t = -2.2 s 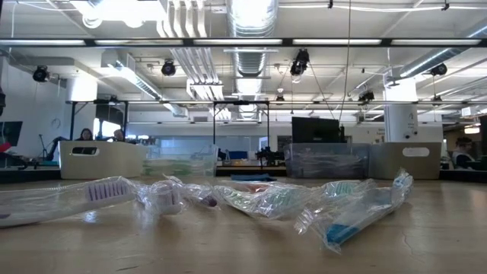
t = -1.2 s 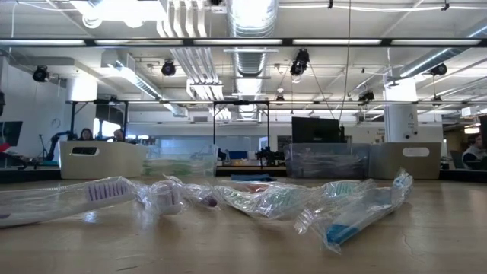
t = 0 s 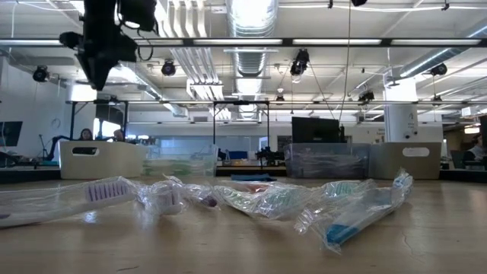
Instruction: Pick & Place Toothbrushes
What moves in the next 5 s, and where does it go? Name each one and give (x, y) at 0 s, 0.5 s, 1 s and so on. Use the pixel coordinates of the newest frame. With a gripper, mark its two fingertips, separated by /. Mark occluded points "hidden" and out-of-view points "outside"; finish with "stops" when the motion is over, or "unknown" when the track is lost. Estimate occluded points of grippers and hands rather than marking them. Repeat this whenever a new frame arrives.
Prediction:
wrapped light blue toothbrush: (103, 83) (103, 113) (106, 129) (106, 142) (105, 152) (105, 155) hidden hidden hidden hidden hidden
robot's left gripper: (95, 87)/(98, 89) (92, 116)/(94, 118) (94, 132)/(97, 134) (88, 147)/(90, 149) (93, 157)/(95, 159) (93, 159)/(95, 162) (88, 150)/(94, 156) (102, 135)/(111, 137) (152, 93)/(162, 86) (195, 35)/(197, 21) (220, 43)/(212, 33)

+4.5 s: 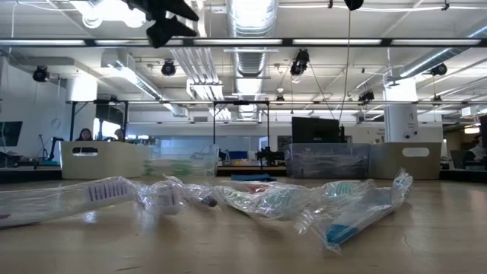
wrapped orange toothbrush: (279, 196) (279, 196) (279, 196) (279, 196) (279, 196) (279, 196) (295, 186) (285, 150) hidden hidden hidden
wrapped green toothbrush: (312, 190) (312, 190) (312, 190) (312, 190) (312, 190) (312, 190) (337, 188) stops
wrapped blue toothbrush: (364, 212) (364, 212) (364, 212) (364, 212) (364, 212) (364, 212) (443, 217) stops
robot's left gripper: (195, 35)/(197, 21) (220, 43)/(212, 33) (236, 88)/(218, 86) (240, 138)/(217, 141) (244, 165)/(224, 170) (239, 188)/(221, 192) (231, 190)/(230, 190) (219, 163)/(218, 164) (280, 16)/(280, 16) outside outside

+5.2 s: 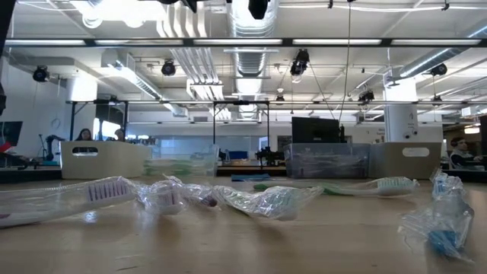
wrapped orange toothbrush: hidden hidden hidden hidden (350, 25) (381, 67) (386, 103) (396, 129) (399, 135) (399, 138) hidden
robot's left gripper: outside outside outside outside (258, 16)/(258, 5) outside outside (220, 1)/outside stops
robot's right gripper: outside outside outside outside (354, 38)/(355, 38) (398, 76)/(399, 76) (405, 107)/(406, 107) (411, 131)/(411, 130) (412, 139)/(413, 138) (412, 141)/(412, 140) (408, 144)/(410, 143)

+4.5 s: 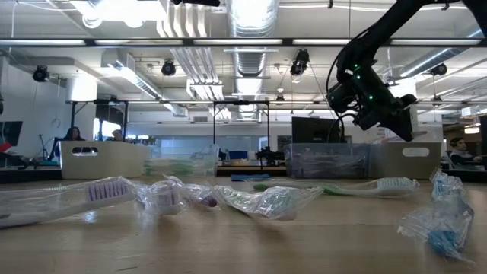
wrapped purple toothbrush: (61, 202) (61, 202) (61, 202) (61, 202) (61, 202) (61, 202) (61, 202) (61, 202) (61, 202) (61, 202) (62, 191)
robot's left gripper: (218, 3)/outside (218, 2)/outside (218, 2)/outside (218, 2)/outside (213, 11)/(214, 6) (172, 44)/(169, 34) (112, 43)/(109, 21) (63, 86)/(66, 58) (59, 170)/(69, 148) (72, 214)/(81, 207) (81, 210)/(81, 210)
robot's right gripper: (412, 141)/(412, 140) (408, 144)/(410, 143) (407, 145)/(413, 141) (398, 126)/(404, 123) (349, 82)/(352, 83) (316, 46)/(316, 46) (306, 44)/(306, 44) stops

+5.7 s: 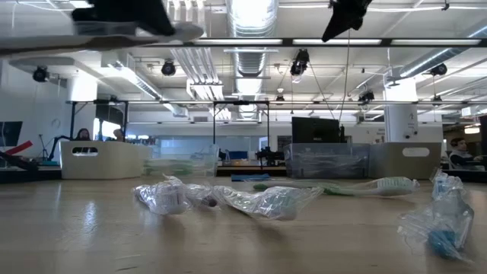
wrapped purple toothbrush: (95, 40) (222, 36) (246, 18) (263, 9) (276, 7) (288, 4) (293, 3) (294, 2) (294, 2) (294, 2) (306, 2)
robot's left gripper: (166, 35)/(166, 35) (245, 14)/(245, 14) outside outside outside outside outside outside outside outside outside
robot's right gripper: (321, 43)/(322, 43) (338, 25)/(338, 25) outside outside outside outside outside outside outside outside outside

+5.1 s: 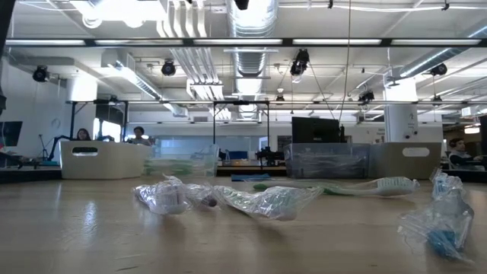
wrapped purple toothbrush: (309, 2) hidden (345, 8) (324, 39) (314, 75) (318, 111) (320, 129) (323, 141) (324, 151) (325, 155) (325, 157)
robot's left gripper: outside outside (247, 35)/(251, 18) (237, 57)/(243, 41) (227, 83)/(236, 68) (233, 77)/(242, 61) stops
robot's right gripper: outside outside (333, 5)/(335, 7) (326, 41)/(327, 41) (322, 83)/(323, 83) (328, 120)/(328, 120) (329, 134)/(330, 134) (333, 144)/(334, 144) (336, 154)/(337, 154) (336, 160)/(337, 159) (335, 159)/(337, 159)

